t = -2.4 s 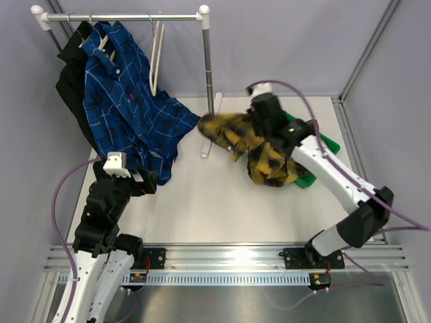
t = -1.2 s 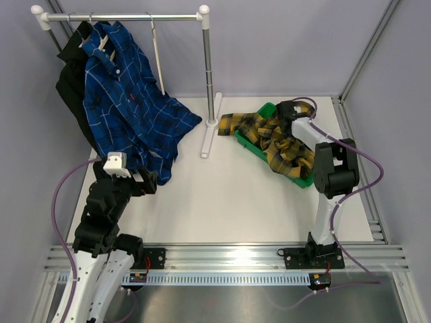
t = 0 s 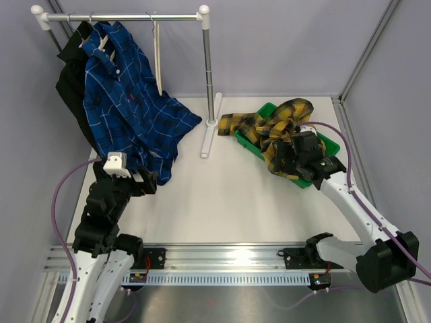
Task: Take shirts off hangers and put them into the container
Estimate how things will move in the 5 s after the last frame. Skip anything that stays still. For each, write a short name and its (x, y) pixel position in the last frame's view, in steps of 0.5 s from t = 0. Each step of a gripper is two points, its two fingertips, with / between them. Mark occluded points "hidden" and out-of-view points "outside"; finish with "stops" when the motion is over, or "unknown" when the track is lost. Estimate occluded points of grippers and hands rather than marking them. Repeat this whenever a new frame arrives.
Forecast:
robot's right gripper: (275, 166)/(297, 168) (281, 168)/(283, 168) (295, 136)/(295, 136) (289, 152)/(289, 152) (284, 128)/(301, 130) (257, 118)/(274, 117) (243, 121)/(258, 122) (240, 125)/(249, 126) (244, 123)/(244, 123) (249, 119)/(249, 119) (268, 123)/(268, 123)

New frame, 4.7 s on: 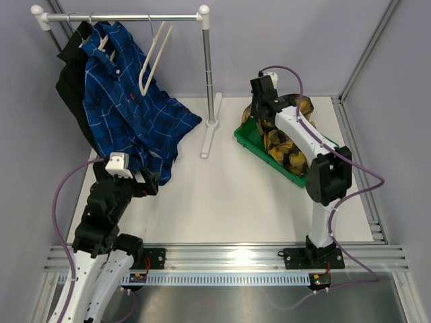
yellow plaid shirt: (285, 134) (285, 136) (286, 137) (286, 138) (287, 138) (287, 138) (287, 137) (287, 138) (286, 140) stops
robot's right gripper: (258, 113)/(258, 113) (272, 134)/(272, 134) (261, 143)/(263, 143) (260, 99)/(279, 102) (295, 99)/(312, 106) (296, 106)/(311, 115) (292, 107)/(299, 111) (293, 110)/(293, 110) (282, 109)/(282, 109) (275, 135)/(275, 135) (272, 139)/(277, 139)

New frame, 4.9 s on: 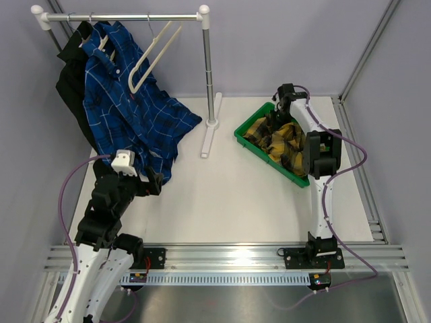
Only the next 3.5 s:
robot's left gripper: (138, 172)/(162, 174) (138, 172)/(162, 174) (138, 172)/(162, 174) (136, 172)/(160, 173) (129, 174)/(154, 174) (117, 176)/(143, 175) stops
robot's right gripper: (273, 139)/(276, 139) (271, 126)/(283, 126) (272, 119)/(292, 120) (297, 112)/(323, 114) (331, 145)/(360, 150) (334, 170)/(362, 175) (332, 177)/(359, 182) (331, 178)/(359, 182)

